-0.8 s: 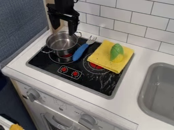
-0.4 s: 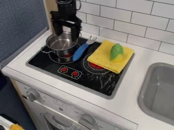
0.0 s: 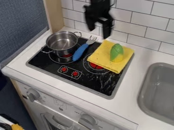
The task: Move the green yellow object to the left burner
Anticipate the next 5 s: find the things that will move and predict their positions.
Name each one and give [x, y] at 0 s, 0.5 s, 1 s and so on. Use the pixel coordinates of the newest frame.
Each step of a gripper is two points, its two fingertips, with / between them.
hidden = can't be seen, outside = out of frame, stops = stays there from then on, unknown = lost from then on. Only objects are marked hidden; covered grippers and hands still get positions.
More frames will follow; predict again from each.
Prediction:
green and yellow toy corn: [117, 53] [117, 53] [117, 53] [117, 53] [116, 53] [113, 49] [93, 37] [69, 44] [44, 51] [50, 59] [52, 61]
black robot gripper: [92, 30]/[106, 38] [105, 31]/[119, 41] [112, 42]/[125, 50] [113, 47]/[127, 56] [112, 48]/[124, 55] [108, 44]/[118, 50] [88, 32]/[99, 36] [63, 40]/[74, 43] [38, 47]/[50, 50] [45, 56]/[56, 58] [44, 57]/[60, 60]

